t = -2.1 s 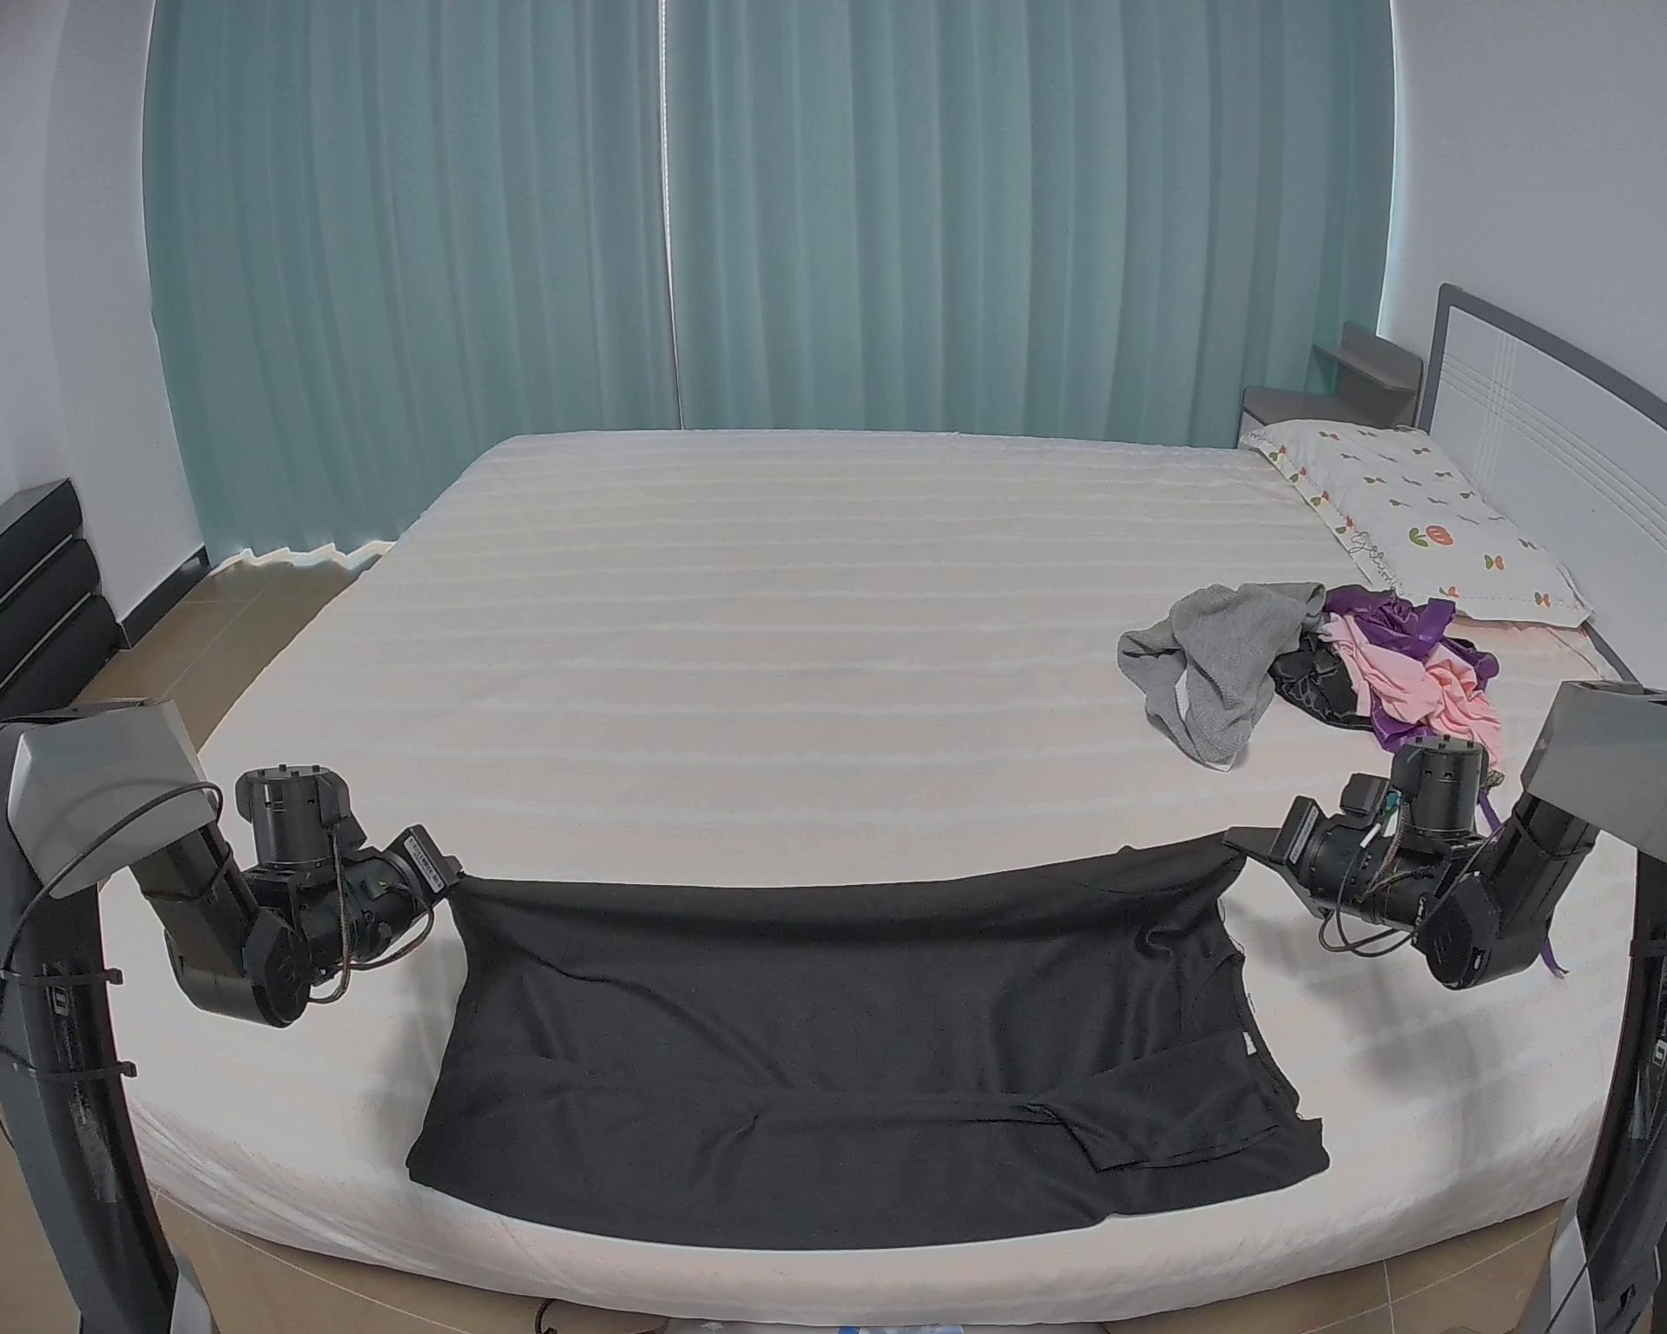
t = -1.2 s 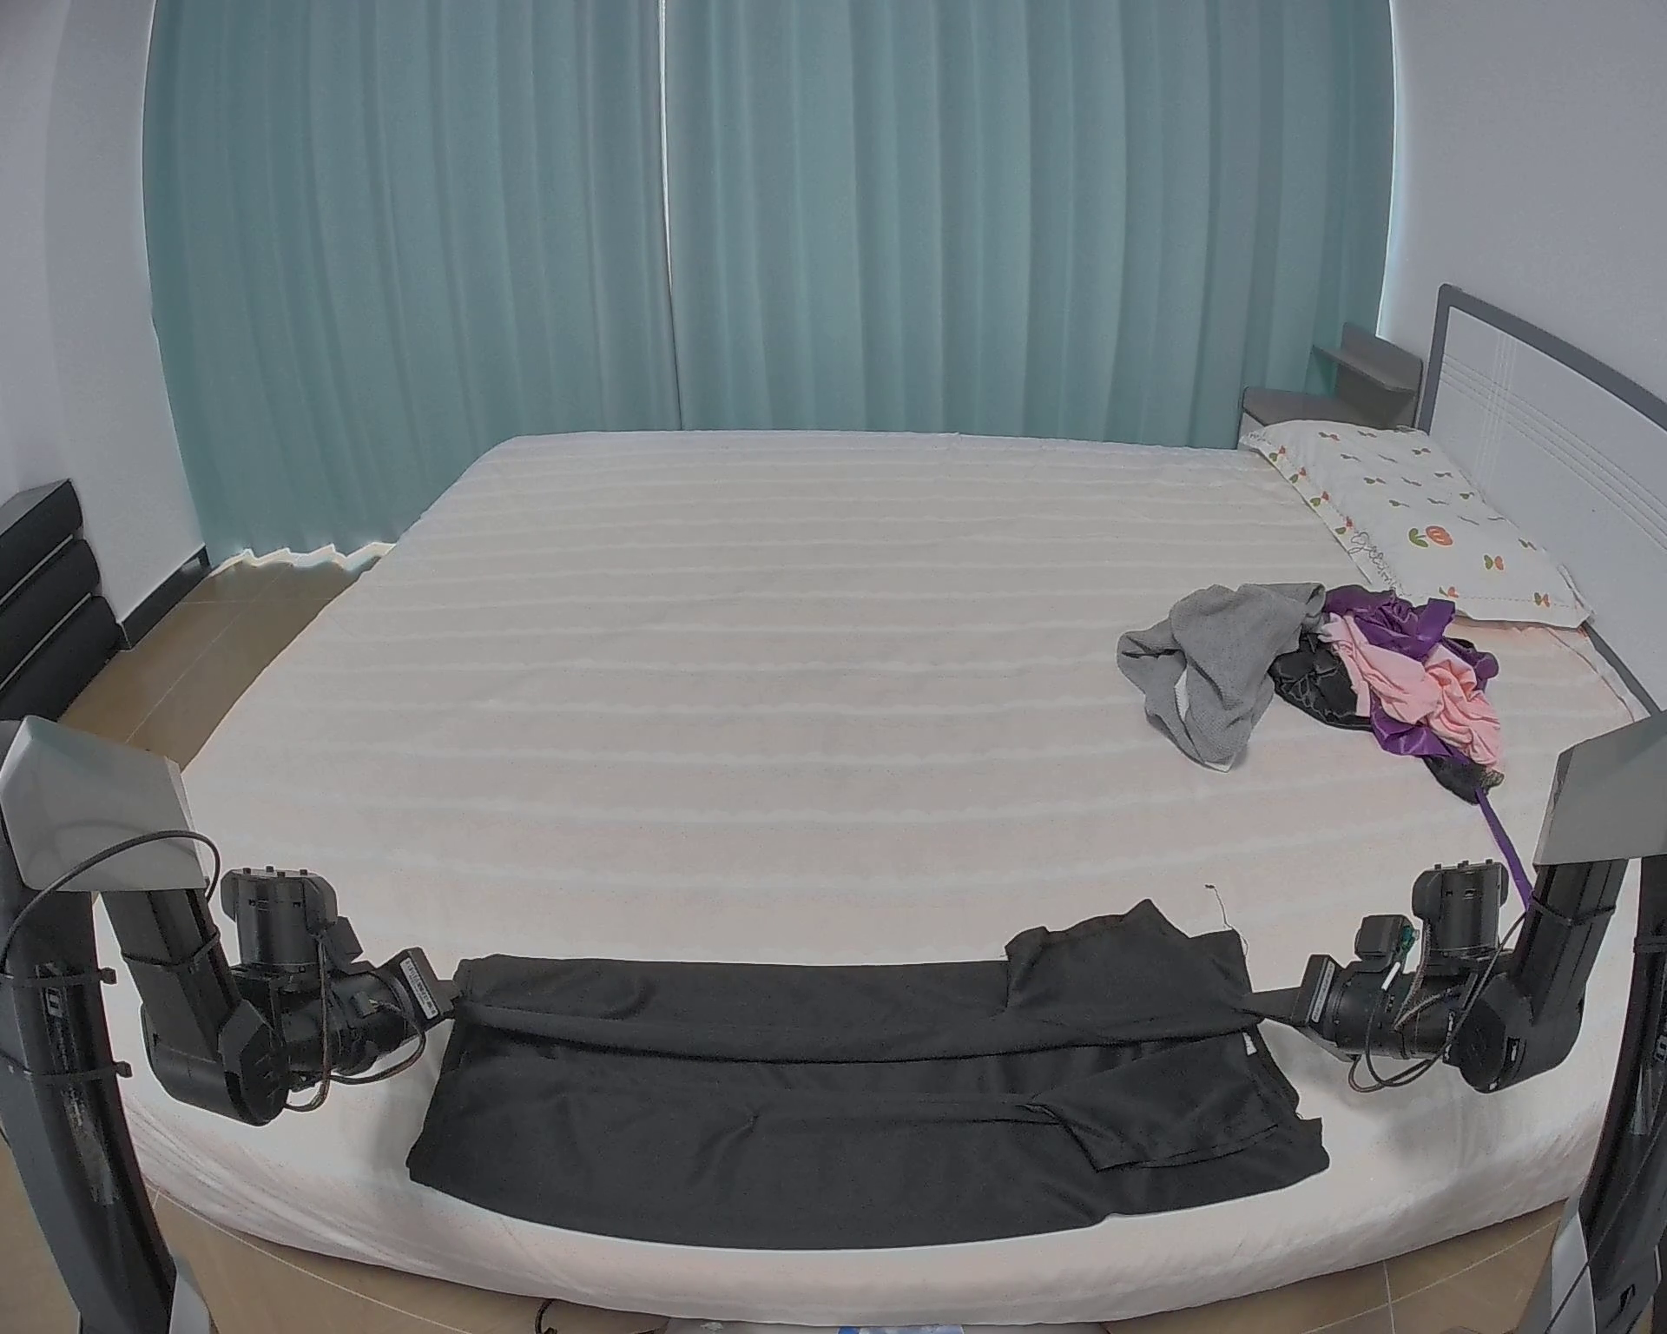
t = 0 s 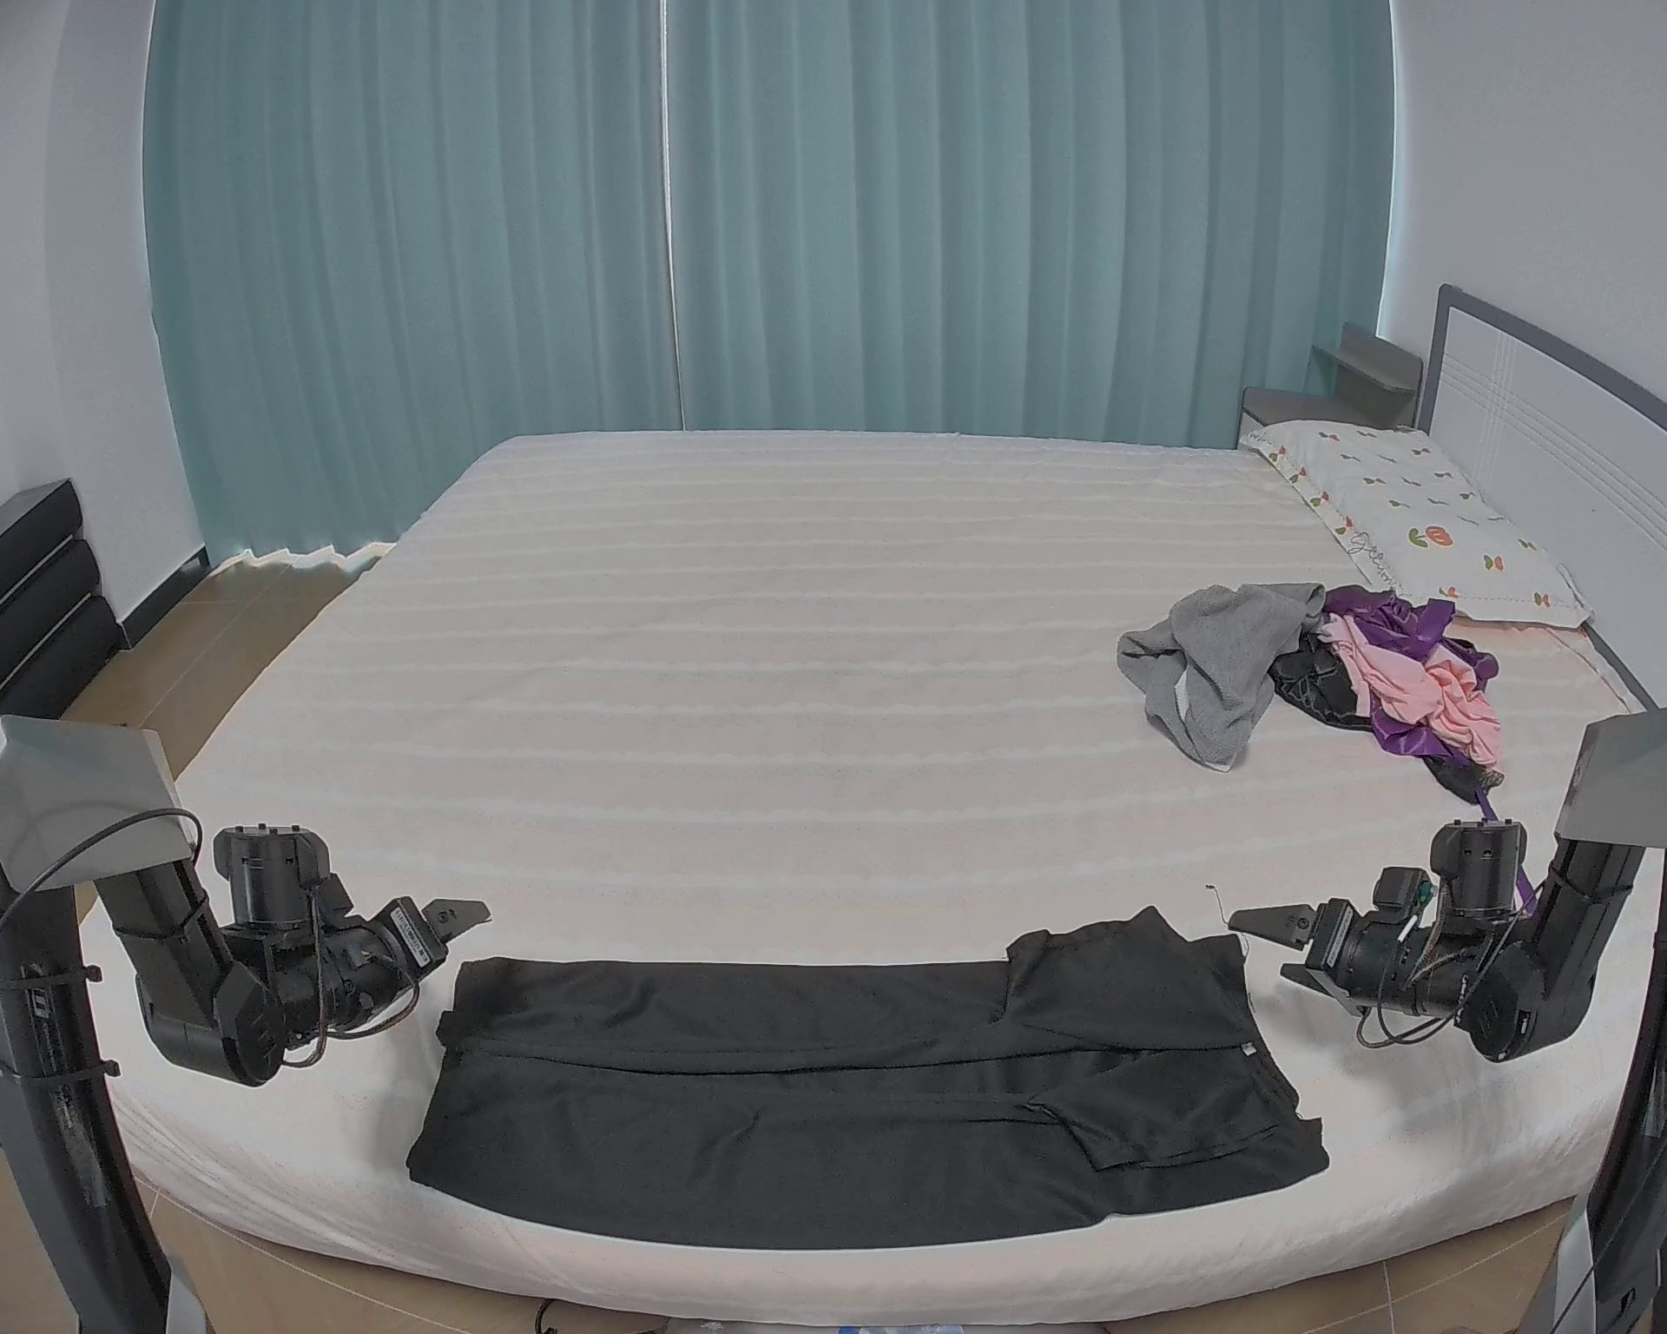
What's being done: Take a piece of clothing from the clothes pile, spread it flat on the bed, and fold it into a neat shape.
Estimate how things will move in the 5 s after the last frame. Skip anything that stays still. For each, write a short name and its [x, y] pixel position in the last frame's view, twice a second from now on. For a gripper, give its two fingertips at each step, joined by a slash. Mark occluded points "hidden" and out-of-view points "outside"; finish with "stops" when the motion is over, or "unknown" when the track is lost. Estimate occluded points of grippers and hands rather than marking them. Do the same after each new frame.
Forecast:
robot's left gripper: [413, 971]/[485, 915] [455, 970]/[525, 920] [469, 954]/[473, 951] [457, 949]/[461, 946] [459, 952]/[463, 949] [459, 953]/[463, 950] [427, 981]/[495, 921] [422, 974]/[477, 899] stops
robot's right gripper: [1234, 925]/[1285, 974] [1220, 910]/[1267, 967] [1213, 912]/[1265, 967] [1200, 908]/[1254, 962] [1228, 929]/[1236, 936] [1243, 921]/[1246, 924] [1220, 883]/[1270, 939] [1161, 922]/[1221, 958] [1152, 964]/[1205, 986] [1203, 987]/[1207, 988] [1230, 996]/[1234, 997]

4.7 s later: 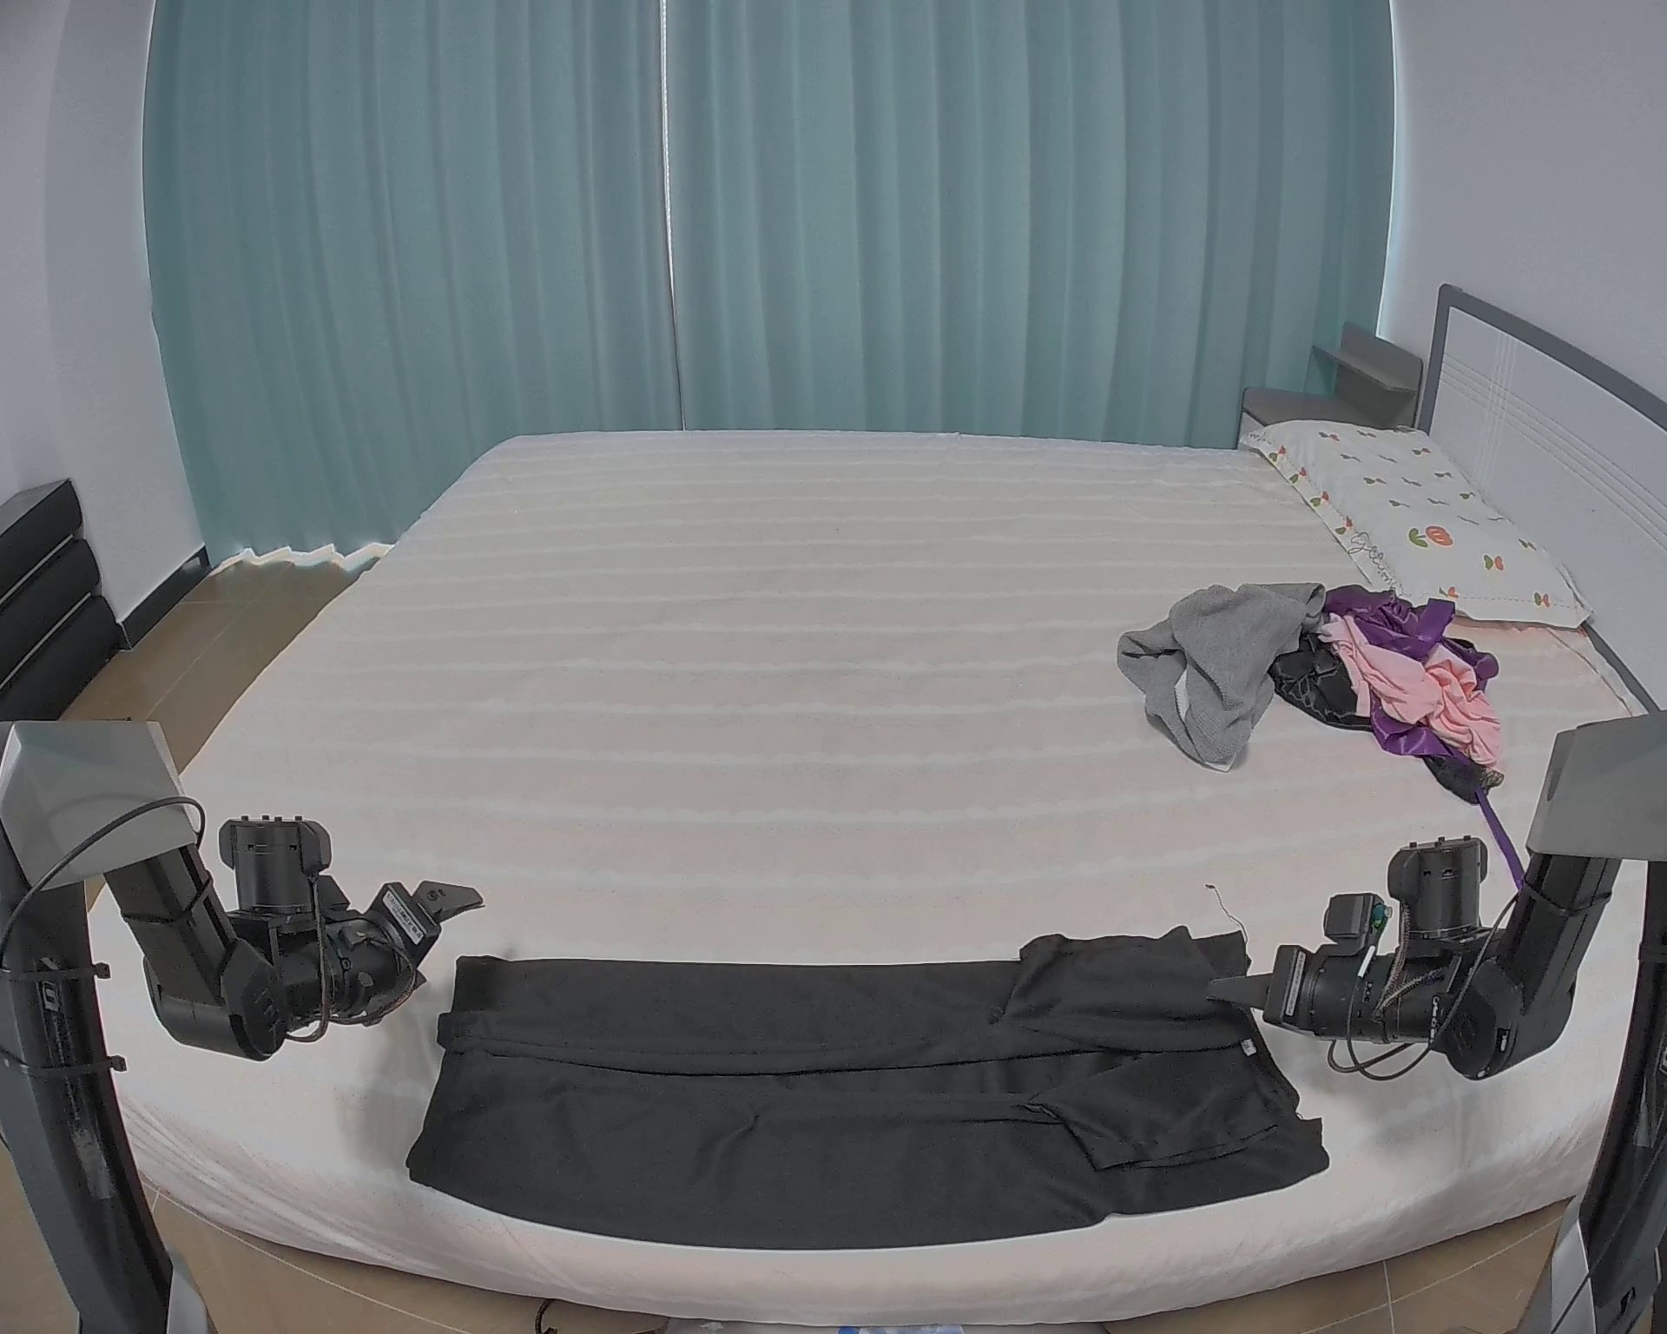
robot's left gripper: [421, 976]/[477, 901] [421, 977]/[477, 902] [418, 982]/[475, 907] [422, 1062]/[497, 995] [424, 1052]/[505, 990] [460, 1014]/[465, 1011] [454, 981]/[459, 977] [455, 997]/[460, 993] [422, 1033]/[503, 969] [450, 1001]/[457, 996] [443, 984]/[448, 980]
robot's right gripper: [1212, 992]/[1216, 994] [1236, 1014]/[1239, 1015] [1219, 1020]/[1257, 1033] [1241, 965]/[1301, 1016] [1223, 972]/[1287, 1036] [1200, 982]/[1269, 1048] [1174, 1003]/[1245, 1073] stops

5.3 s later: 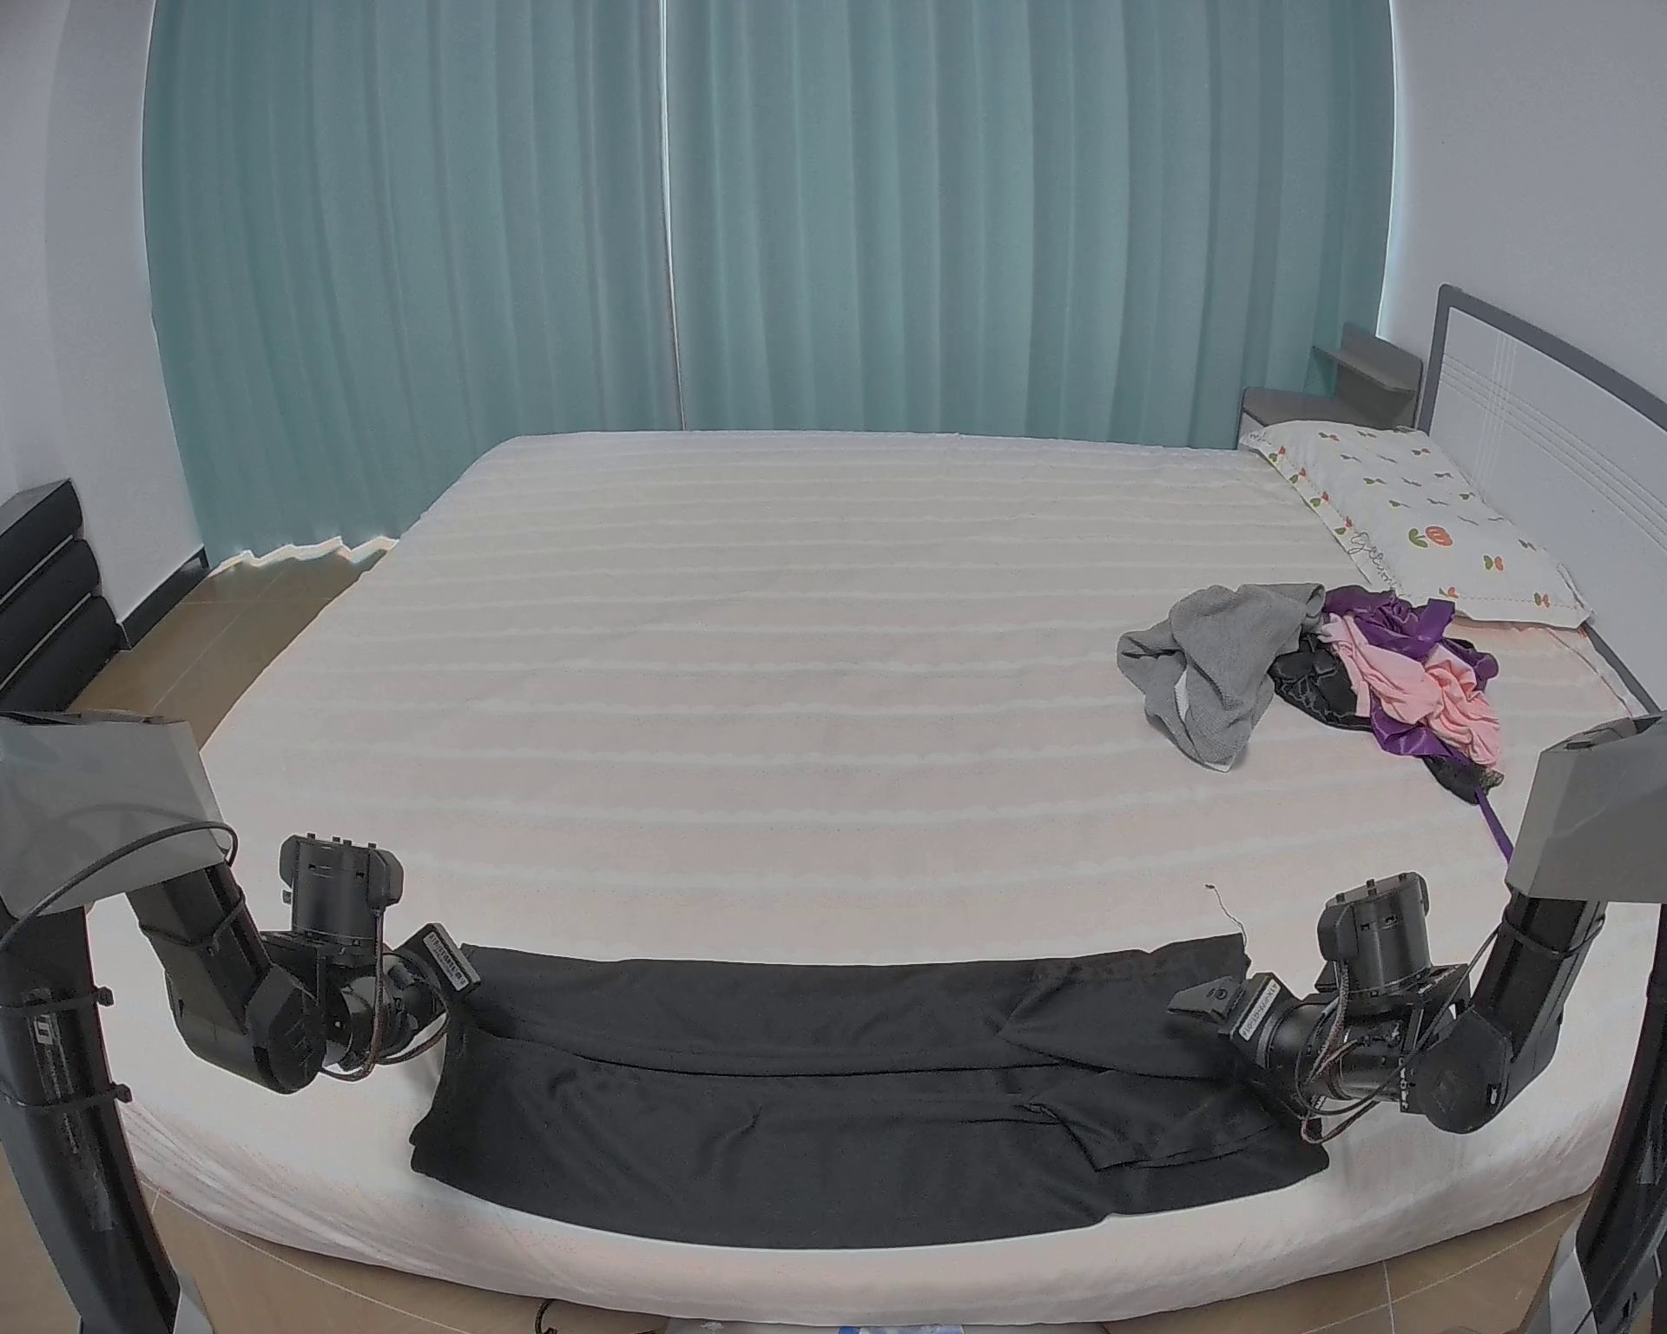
black garment: [865, 1089] [865, 1089] [865, 1087] [865, 1087] [865, 1087] [865, 1086] [865, 1083] [863, 1069] [859, 1029] [866, 1076] [867, 1083]
robot's left gripper: [446, 985]/[451, 981] [445, 981]/[450, 977] [441, 955]/[445, 951] [419, 999]/[464, 969] [426, 998]/[471, 969] [440, 975]/[445, 972] [436, 937]/[441, 933] [433, 923]/[438, 919] [444, 831]/[448, 826] [440, 952]/[445, 948] [446, 1012]/[451, 1009]
robot's right gripper: [1177, 1009]/[1250, 1077] [1213, 1024]/[1216, 1029] [1234, 955]/[1238, 960] [1231, 966]/[1235, 970] [1230, 971]/[1234, 975] [1231, 971]/[1234, 976] [1234, 935]/[1238, 940] [1233, 919]/[1237, 923] [1248, 813]/[1251, 818] [1256, 932]/[1259, 936] [1237, 1034]/[1241, 1037]

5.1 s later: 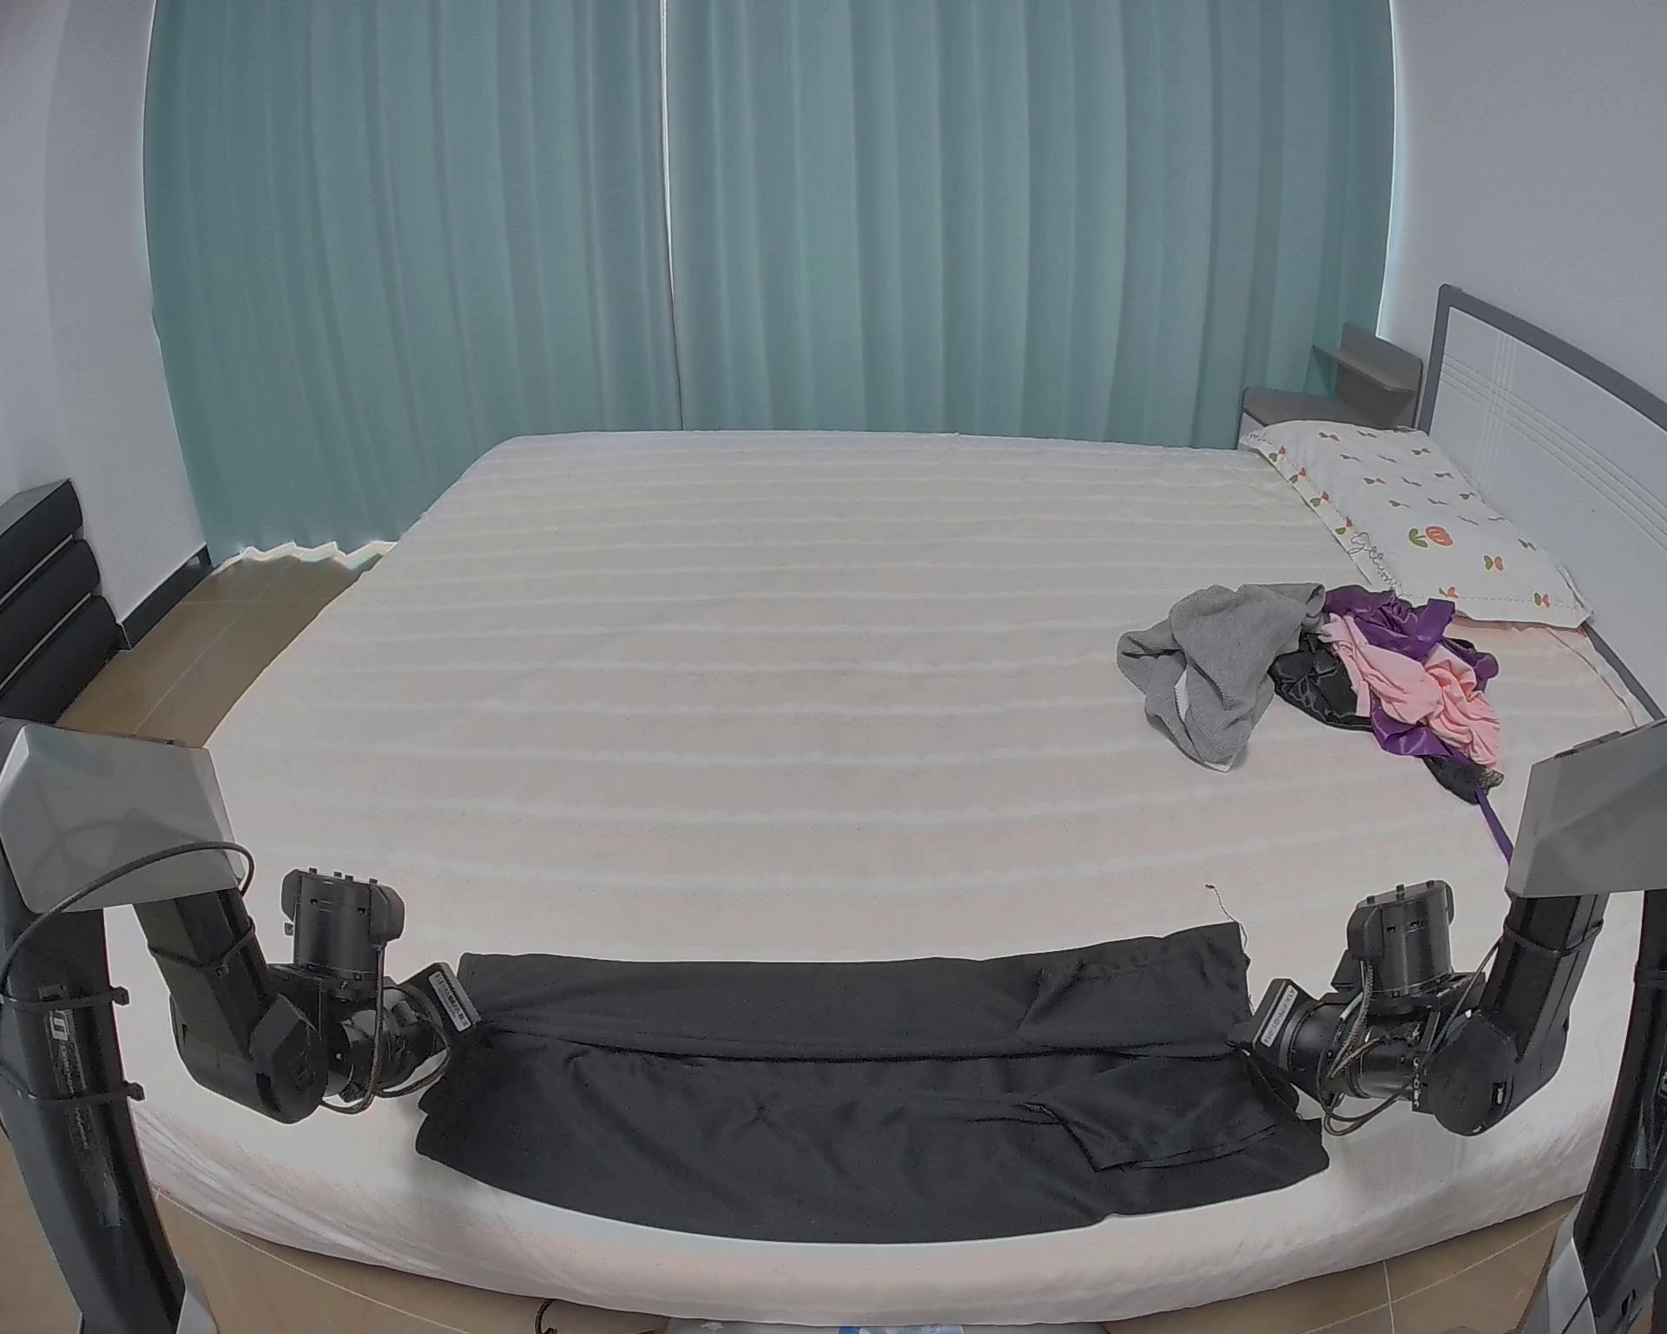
black garment: [867, 1084] [867, 1084] [867, 1084] [867, 1084] [867, 1084] [867, 1084] [867, 1084] [867, 1084] [867, 1032] stops
robot's left gripper: [446, 1018]/[451, 1015] [406, 1047]/[484, 1003] [423, 960]/[501, 897] [466, 960]/[506, 929] [468, 947]/[472, 943] [468, 949]/[472, 946] [438, 978]/[502, 925] [402, 1008]/[472, 936] [423, 1026]/[494, 963] [452, 1031]/[530, 1000] [464, 1040]/[480, 1034]
robot's right gripper: [1236, 1038]/[1240, 1041] [1225, 1020]/[1264, 1049] [1230, 903]/[1292, 969] [1218, 905]/[1278, 971] [1205, 907]/[1256, 961] [1245, 928]/[1248, 932] [1226, 899]/[1272, 958] [1250, 894]/[1291, 975] stops

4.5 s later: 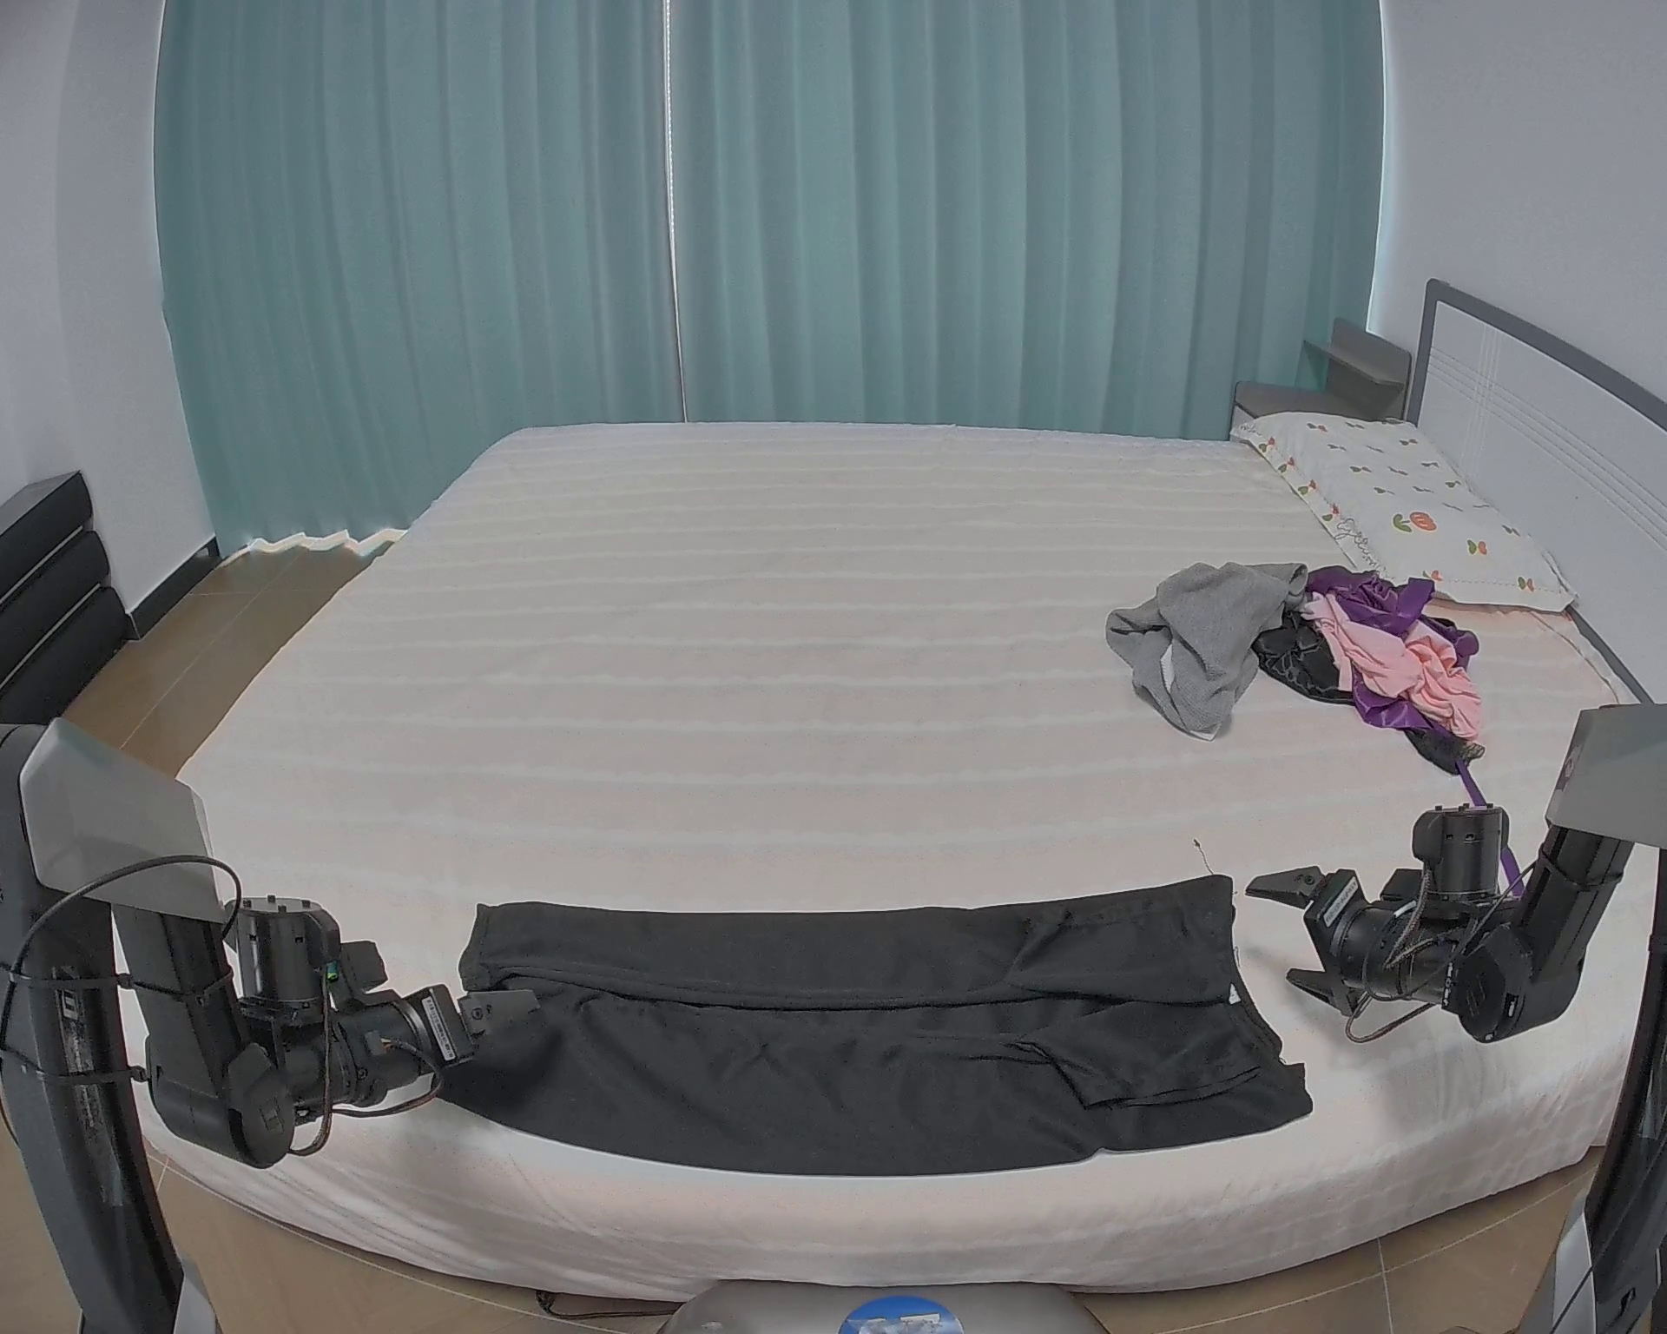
robot's left gripper: [452, 1031]/[530, 1000] [464, 1040]/[480, 1034] [449, 1064]/[454, 1063] [445, 1091]/[449, 1090] [413, 1099]/[481, 1078] [407, 1016]/[484, 985] [458, 1006]/[541, 981] [479, 1006]/[484, 1005] stops
robot's right gripper: [1252, 894]/[1292, 977] [1252, 894]/[1291, 977] [1252, 894]/[1291, 977] [1252, 894]/[1291, 977] [1252, 894]/[1291, 977] [1252, 894]/[1291, 977] [1250, 896]/[1290, 979] [1249, 900]/[1289, 982] [1247, 921]/[1294, 994] [1200, 995]/[1260, 1035] [1178, 996]/[1240, 1029]

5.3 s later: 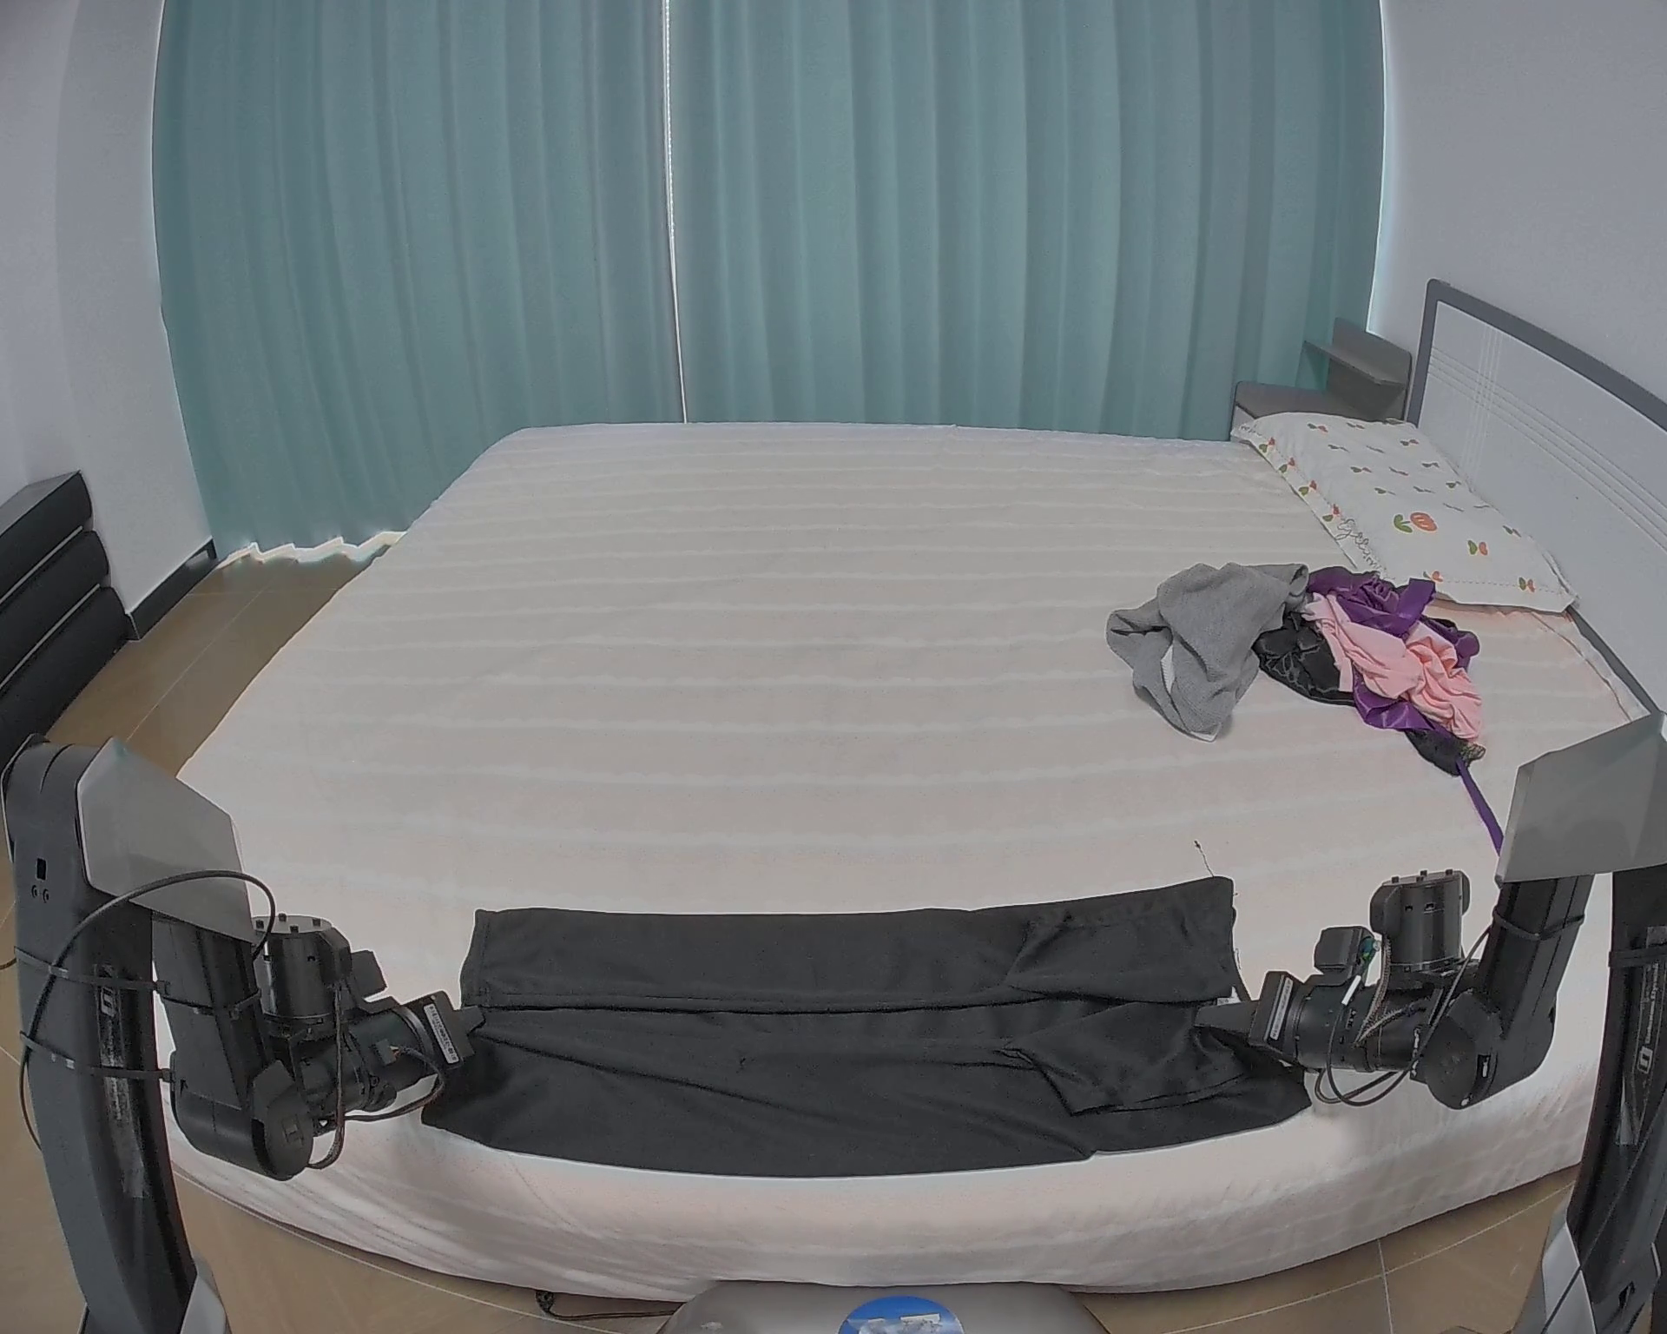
robot's left gripper: [471, 1017]/[476, 1015] [469, 1014]/[473, 1013] [469, 1007]/[473, 1005] [434, 1026]/[511, 989] [419, 1070]/[491, 1032] [432, 1097]/[475, 1084] [439, 1108]/[444, 1107] [408, 1111]/[475, 1095] [403, 1042]/[477, 1006] [460, 982]/[540, 948] [466, 999]/[550, 978]
robot's right gripper: [1201, 1019]/[1212, 1024] [1225, 1010]/[1228, 1012] [1239, 1005]/[1242, 1007] [1208, 989]/[1256, 1022] [1222, 976]/[1274, 1027] [1226, 980]/[1277, 1031] [1226, 982]/[1278, 1032] [1229, 980]/[1280, 1030] stops

